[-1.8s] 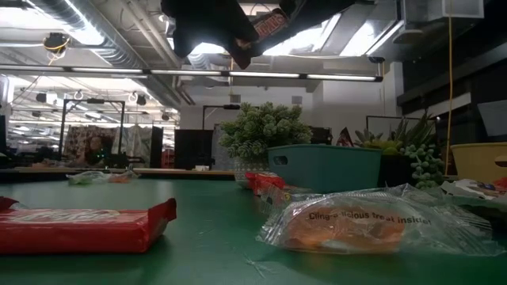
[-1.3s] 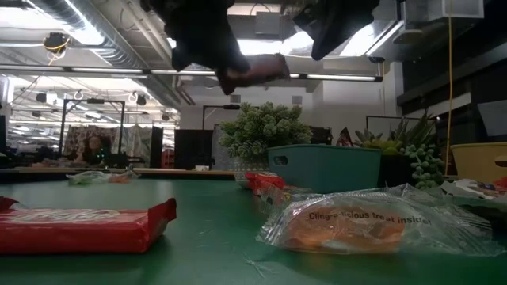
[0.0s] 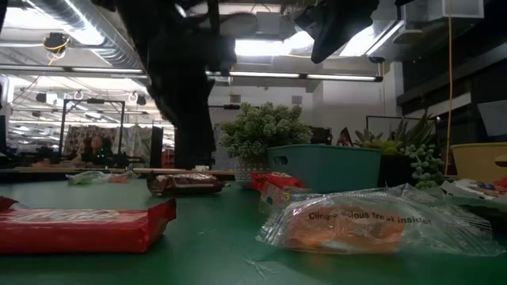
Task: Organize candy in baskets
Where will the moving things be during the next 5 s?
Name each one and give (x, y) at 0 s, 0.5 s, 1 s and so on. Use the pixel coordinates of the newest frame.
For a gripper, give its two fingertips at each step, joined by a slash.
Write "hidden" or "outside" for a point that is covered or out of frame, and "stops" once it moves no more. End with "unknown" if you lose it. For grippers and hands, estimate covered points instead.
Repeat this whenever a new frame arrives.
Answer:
brown chocolate bar: (186, 184) (187, 182) (190, 181) (231, 148) (271, 116) (303, 89) hidden hidden hidden hidden hidden
robot's left gripper: (206, 151)/(212, 151) (197, 187)/(203, 193) (201, 190)/(203, 192) (233, 158)/(235, 154) (324, 70)/(327, 65) (313, 92)/(319, 86) (309, 98)/(322, 87) (310, 97)/(322, 86) (312, 95)/(324, 83) (312, 95)/(324, 83) (311, 86)/(322, 74)
robot's right gripper: (316, 53)/(316, 53) (318, 54)/(318, 54) (359, 47)/(359, 47) (413, 30)/(413, 30) outside outside/(505, 22) outside outside outside outside outside

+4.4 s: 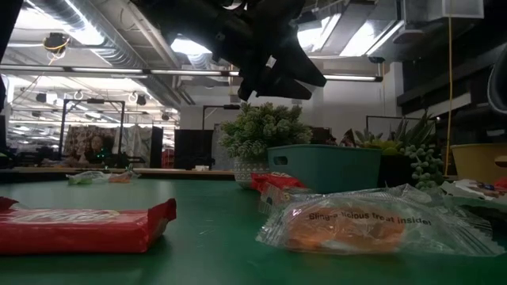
white and red candy packet: hidden hidden hidden hidden (308, 121) (306, 129) (303, 138) (301, 144) stops
green candy in clear wrapper: (88, 178) (88, 178) (88, 178) (88, 178) (88, 178) (88, 178) (88, 178) (88, 178) (88, 178) (88, 178) (126, 148)
robot's left gripper: (312, 95)/(324, 83) (311, 89)/(323, 77) (310, 76)/(322, 64) (309, 71)/(320, 59) (279, 68)/(287, 60) (205, 95)/(212, 91) (133, 119)/(139, 123) (86, 161)/(95, 167) (75, 178)/(84, 183) (80, 181)/(84, 183) (119, 153)/(124, 151)
robot's right gripper: outside outside outside/(488, 132) (390, 116)/(380, 107) (326, 124)/(319, 116) (324, 135)/(316, 129) (328, 138)/(311, 125) (338, 132)/(321, 120) (334, 91)/(320, 83) (334, 86)/(320, 79) (332, 71)/(312, 72)

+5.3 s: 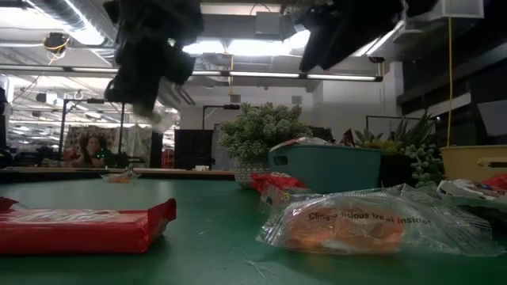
green candy in clear wrapper: (154, 117) (209, 58) (254, 10) (255, 10) (257, 9) (264, 17) (354, 65) (449, 92) hidden hidden hidden
robot's left gripper: (144, 116)/(149, 110) (226, 21)/(228, 6) outside outside outside (244, 11)/outside (243, 14)/outside (248, 27)/(252, 2) (239, 56)/(244, 37) (183, 113)/(188, 107) (158, 125)/(160, 126)
robot's right gripper: (322, 60)/(304, 64) outside outside outside outside outside (333, 51)/(330, 51) (460, 88)/(455, 89) (480, 83)/(467, 87) (485, 81)/(458, 89) (470, 81)/(444, 89)

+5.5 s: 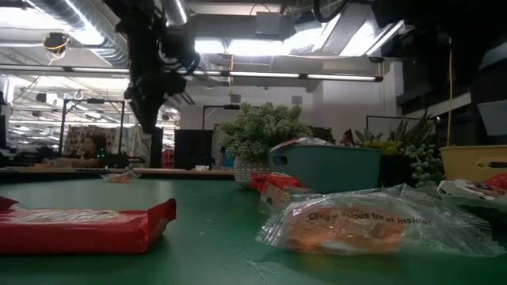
orange candy in clear wrapper: (120, 177) (120, 177) (118, 177) (113, 176) (118, 176) (153, 143) (204, 88) hidden hidden hidden hidden
robot's left gripper: (149, 133)/(152, 134) (124, 169)/(128, 172) (135, 169)/(140, 172) (121, 178)/(126, 181) (124, 181)/(124, 181) (166, 159)/(166, 159) (219, 87)/(219, 87) outside outside outside outside
robot's right gripper: (465, 81)/(440, 89) (465, 81)/(440, 89) (461, 80)/(436, 89) (461, 80)/(436, 89) (461, 80)/(436, 89) (419, 69)/(398, 80) (326, 27)/(316, 39) outside/(276, 7) outside outside outside

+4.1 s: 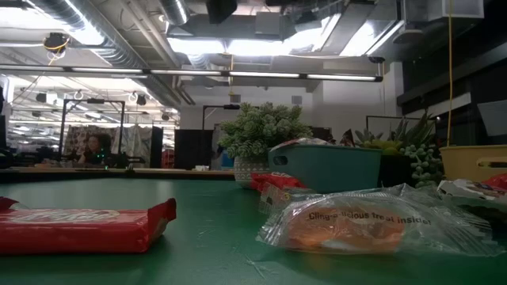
robot's left gripper: outside outside outside outside outside (252, 3)/outside (186, 13)/outside (78, 41)/(50, 18) (31, 105)/outside (29, 137)/outside outside
robot's right gripper: outside outside outside outside (431, 85)/(428, 86) (492, 81)/(484, 83) (502, 78)/(475, 86) (492, 79)/(464, 88) stops

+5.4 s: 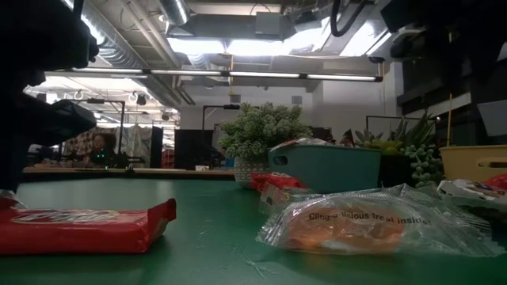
teal candy in clear wrapper: (6, 202) (116, 149) (214, 96) (268, 47) (289, 27) (289, 28) (318, 57) hidden hidden hidden hidden
robot's left gripper: outside (32, 157)/(25, 155) (223, 97)/(223, 95) (290, 30)/(292, 27) (295, 22)/(296, 18) (295, 22)/(296, 18) (290, 36)/(295, 21) (289, 39)/(296, 20) (290, 35)/(296, 15) (231, 34)/outside (89, 96)/(37, 41)
robot's right gripper: (486, 80)/(459, 88) (448, 74)/(425, 85) outside/(312, 15) outside/(305, 10) outside/(300, 6) (308, 3)/(307, 4) (327, 23)/(326, 23) (450, 84)/(450, 84) (488, 82)/(481, 84) (497, 79)/(471, 86) (496, 79)/(470, 87)

